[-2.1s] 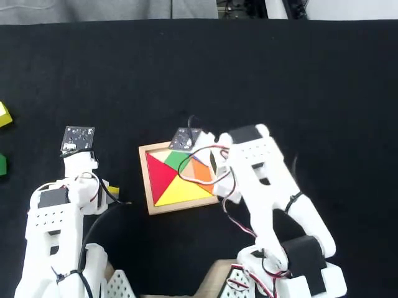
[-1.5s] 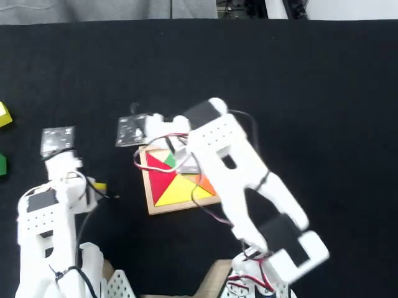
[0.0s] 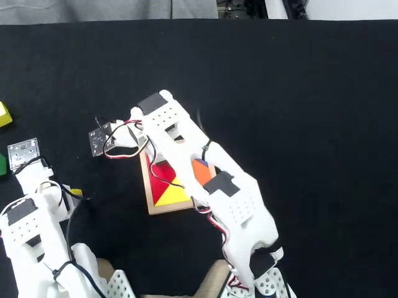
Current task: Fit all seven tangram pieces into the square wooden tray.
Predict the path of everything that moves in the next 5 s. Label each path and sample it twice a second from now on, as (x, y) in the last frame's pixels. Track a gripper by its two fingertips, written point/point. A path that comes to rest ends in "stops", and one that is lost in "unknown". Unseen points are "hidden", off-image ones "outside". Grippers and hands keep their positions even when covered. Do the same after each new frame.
left gripper: (55, 201)/(81, 192) (55, 201)/(81, 192) (58, 200)/(86, 192) (68, 198)/(96, 192) (70, 198)/(98, 192) (70, 198)/(98, 192) (70, 198)/(98, 192) (66, 150)/(100, 147) (56, 111)/(102, 111) (54, 113)/(102, 113) (71, 132)/(110, 129)
right gripper: (159, 157)/(160, 149) (157, 153)/(159, 146) (171, 135)/(173, 129) (208, 95)/(210, 91) (219, 153)/(222, 150) (216, 168)/(218, 166) (211, 170)/(213, 167) (237, 121)/(240, 120) (266, 87)/(270, 86) (269, 99)/(274, 98) (256, 116)/(261, 115)

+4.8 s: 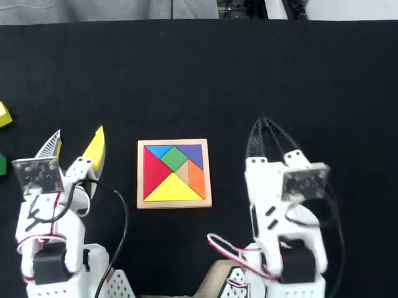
left gripper: (60, 129)/(102, 125) (86, 135)/(123, 135) (99, 199)/(132, 196) (95, 210)/(110, 205) stops
right gripper: (259, 118)/(264, 117) (252, 114)/(256, 114) (254, 191)/(258, 189) (254, 205)/(258, 204) stops

